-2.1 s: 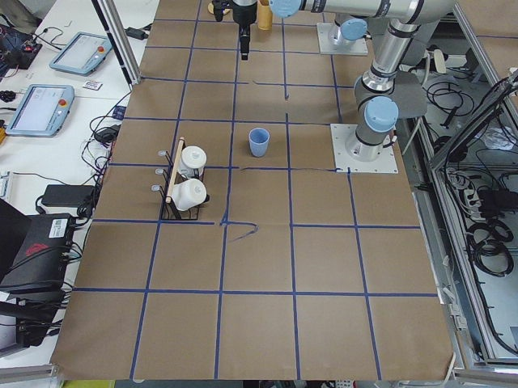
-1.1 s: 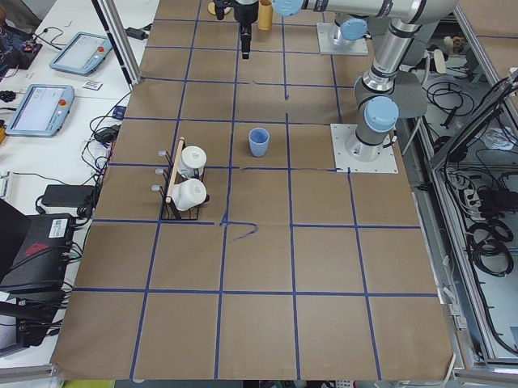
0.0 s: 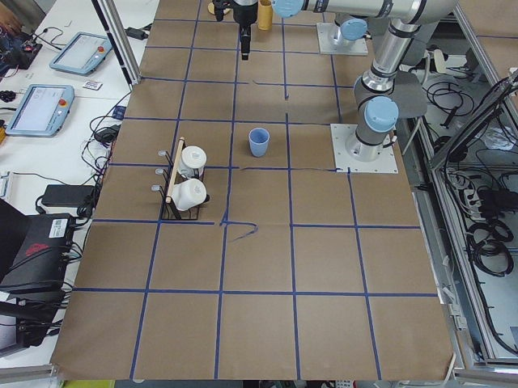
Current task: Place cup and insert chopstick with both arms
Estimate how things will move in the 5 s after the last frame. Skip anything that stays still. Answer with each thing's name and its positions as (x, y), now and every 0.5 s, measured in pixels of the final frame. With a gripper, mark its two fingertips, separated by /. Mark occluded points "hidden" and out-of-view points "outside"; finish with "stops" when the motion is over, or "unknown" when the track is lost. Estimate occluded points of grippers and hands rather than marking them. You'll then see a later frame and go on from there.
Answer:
light blue cup: (259, 142) (259, 142) (259, 142) (259, 142) (259, 142) (259, 142) (259, 142) (255, 129) (250, 113) (245, 97) (245, 86)
robot's left gripper: (245, 61)/(245, 45) (245, 62)/(246, 46) (246, 62)/(246, 46) (247, 64)/(247, 48) (247, 70)/(247, 54) (252, 113)/(252, 97) (264, 138)/(264, 123) (263, 139)/(263, 134) (253, 131)/(253, 130) (244, 99)/(244, 98) (253, 69)/(253, 69)

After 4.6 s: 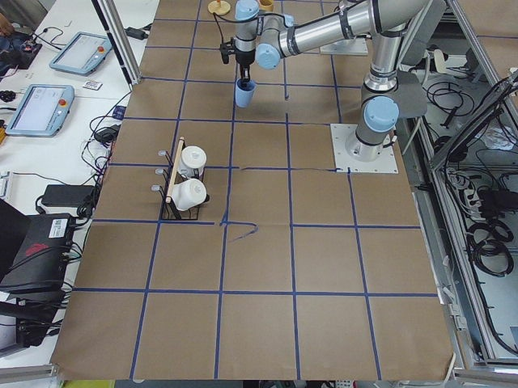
light blue cup: (244, 94) (245, 84) (246, 74) (244, 69) (240, 71) stops
robot's left gripper: (244, 90)/(244, 89) (256, 68)/(256, 67) (256, 65)/(256, 65) (246, 67)/(246, 66) (240, 71)/(242, 65) (223, 66)/(224, 53) (232, 50)/(231, 36) (244, 55)/(243, 40) (241, 58)/(244, 43) stops
robot's right gripper: outside outside outside (256, 1)/outside (257, 0)/outside outside outside outside outside outside outside

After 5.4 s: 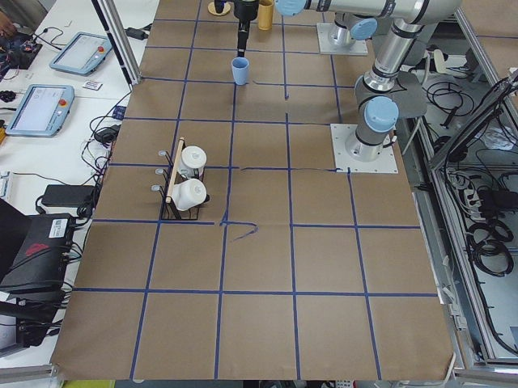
pink chopstick: hidden hidden (238, 35) (238, 47) (235, 53) (232, 59) stops
robot's right gripper: (237, 2)/(236, 1) (234, 18)/(234, 17) (236, 29)/(235, 28) (233, 38)/(232, 37) (236, 45)/(235, 43) (233, 37)/(229, 32) (240, 5)/outside outside outside stops

